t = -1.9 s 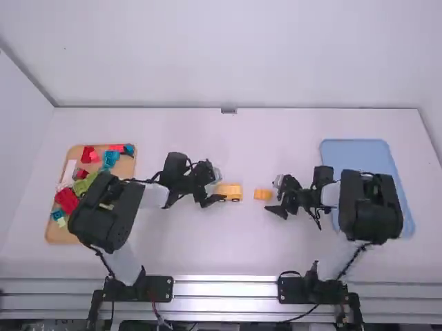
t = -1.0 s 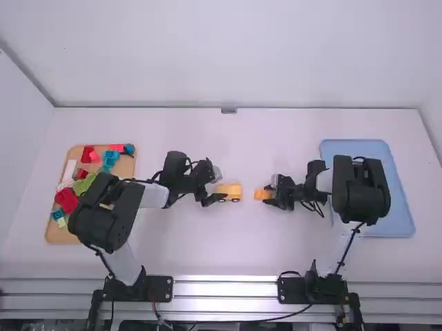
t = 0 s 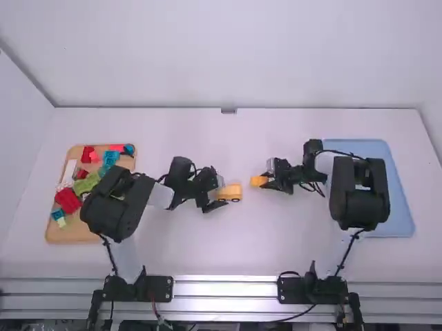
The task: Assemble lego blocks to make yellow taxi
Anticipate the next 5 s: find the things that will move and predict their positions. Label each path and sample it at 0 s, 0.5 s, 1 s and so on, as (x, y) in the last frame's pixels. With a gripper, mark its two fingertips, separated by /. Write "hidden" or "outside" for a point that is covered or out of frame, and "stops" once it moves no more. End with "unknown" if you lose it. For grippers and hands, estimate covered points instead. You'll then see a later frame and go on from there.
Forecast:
small yellow lego block: (259, 181) (244, 181) (243, 181) (241, 181) (237, 184) (234, 188) (233, 188) stops
robot's left gripper: (222, 178)/(228, 203) (225, 182)/(228, 207) (226, 184)/(227, 204) stops
robot's right gripper: (261, 186)/(261, 179) (247, 186)/(246, 179) (245, 184)/(245, 177) (241, 185)/(240, 178) (235, 189)/(234, 182) (233, 192)/(232, 186) (231, 193)/(230, 186) stops

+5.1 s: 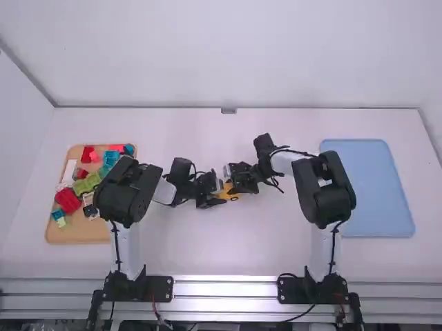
yellow wheeled car base: (226, 192) (227, 192) (227, 192) (228, 193) (227, 194) (227, 194) (227, 195) (227, 194) (284, 171) (341, 148) (347, 172)
small yellow lego block: (231, 187) (231, 188) (232, 188) (232, 189) (232, 189) (231, 190) (229, 190) (227, 190) (284, 167) (340, 143) (348, 166)
robot's left gripper: (225, 186)/(226, 201) (225, 186)/(226, 201) (226, 187)/(227, 201) (226, 187)/(228, 202) (225, 182)/(228, 206) (206, 170)/(214, 194) (188, 165)/(201, 190) (185, 163)/(199, 189) (180, 153)/(195, 178) (178, 148)/(194, 174) (178, 146)/(194, 171)
robot's right gripper: (228, 193)/(227, 186) (228, 193)/(226, 185) (228, 197)/(226, 187) (234, 197)/(230, 176) (250, 193)/(249, 168) (233, 204)/(232, 180) (224, 204)/(221, 181) (222, 201)/(220, 188) (268, 177)/(270, 164) (332, 153)/(345, 146) (339, 169)/(354, 169)

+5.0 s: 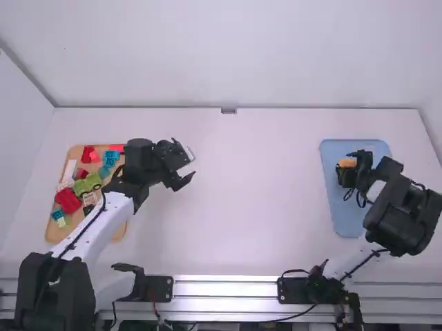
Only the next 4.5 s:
yellow wheeled car base: (347, 172) (349, 183) (349, 182) (349, 182) (349, 182) hidden hidden (349, 182) stops
small yellow lego block: (348, 166) (351, 179) (352, 178) hidden hidden hidden hidden (352, 178) stops
robot's left gripper: (178, 146)/(194, 171) (178, 140)/(196, 164) (166, 133)/(192, 147) (163, 131)/(192, 146) (139, 132)/(165, 137) (123, 140)/(140, 141) (134, 171)/(138, 171) (141, 186)/(141, 186) stops
robot's right gripper: (339, 169)/(354, 169) (338, 176)/(364, 181) (335, 146)/(367, 144) (267, 143)/(292, 126) (298, 130)/(324, 121) (319, 128)/(337, 127) (330, 143)/(335, 143) (325, 170)/(325, 170) (319, 186)/(319, 186) (318, 189)/(318, 189)

